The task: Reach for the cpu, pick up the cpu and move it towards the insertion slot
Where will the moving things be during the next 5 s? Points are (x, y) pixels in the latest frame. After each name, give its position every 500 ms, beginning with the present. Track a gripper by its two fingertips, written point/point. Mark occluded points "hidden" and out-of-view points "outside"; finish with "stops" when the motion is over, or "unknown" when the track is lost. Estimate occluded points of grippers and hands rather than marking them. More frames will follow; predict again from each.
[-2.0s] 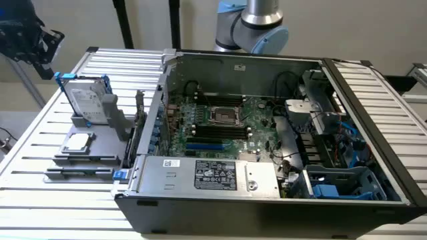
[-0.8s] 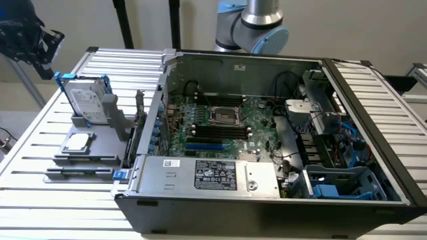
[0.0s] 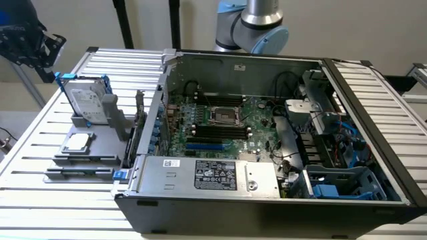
gripper: (51, 81)/(50, 81) (51, 84)/(50, 84) (50, 87)/(50, 87) (49, 90)/(48, 90) (50, 93)/(46, 93) (57, 95)/(41, 95) (62, 97)/(37, 97) (66, 100)/(37, 100) (68, 103)/(40, 103) (70, 106)/(42, 106) (71, 109)/(44, 109)

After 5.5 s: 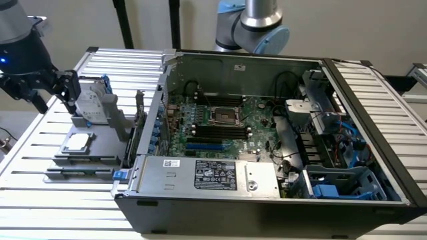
gripper: (73, 112)/(46, 112) (74, 115)/(48, 115) (76, 118)/(50, 118) (77, 120)/(52, 120) (79, 123)/(54, 123) (80, 126)/(55, 126) (81, 129)/(56, 130) (82, 132)/(58, 132) (84, 135)/(59, 135) (85, 137)/(61, 137) (86, 140)/(63, 140)

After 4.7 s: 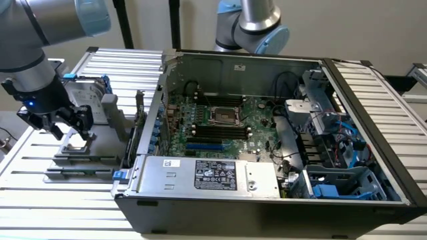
gripper: (85, 138)/(62, 138) (87, 140)/(63, 141) (87, 141)/(64, 141) (88, 141)/(65, 141) (88, 141)/(66, 141) (89, 141)/(66, 141) stops

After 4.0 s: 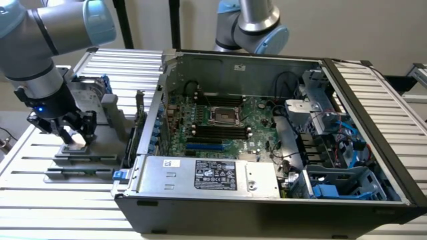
square silver CPU chip: (78, 142) (77, 140) (75, 138) (74, 136) (71, 132) (68, 125) (65, 118) (65, 111) (69, 104) (77, 99) (86, 94)
gripper: (90, 141)/(68, 141) (88, 142)/(70, 142) (87, 140)/(69, 141) (85, 137)/(66, 137) (82, 132)/(63, 132) (80, 126)/(60, 126) (78, 120)/(57, 119) (79, 113)/(57, 112) (82, 106)/(60, 106) (90, 101)/(68, 100) (100, 96)/(77, 96)

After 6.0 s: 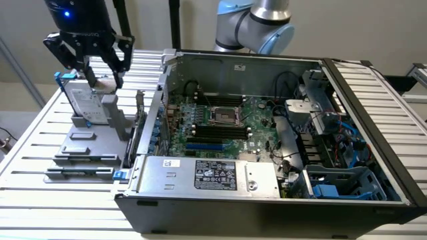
square silver CPU chip: (104, 85) (116, 82) (128, 81) (140, 80) (152, 81) (165, 80) (178, 80) (187, 78) (196, 77) (205, 74) (214, 71)
gripper: (120, 87)/(96, 87) (132, 84)/(108, 83) (143, 82)/(119, 82) (155, 82)/(131, 81) (167, 82)/(143, 82) (179, 83)/(155, 82) (191, 83)/(167, 82) (201, 81)/(178, 80) (210, 79)/(188, 78) (218, 76)/(196, 76) (225, 74)/(205, 73)

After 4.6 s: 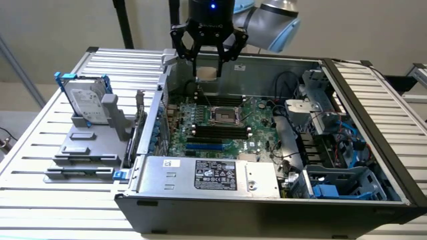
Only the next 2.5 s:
square silver CPU chip: (207, 74) (215, 71) (222, 68) (227, 65) stops
gripper: (219, 76)/(198, 75) (227, 73)/(206, 73) (233, 70)/(213, 70) (238, 68)/(218, 67) (240, 66)/(220, 66) (241, 67)/(221, 66)

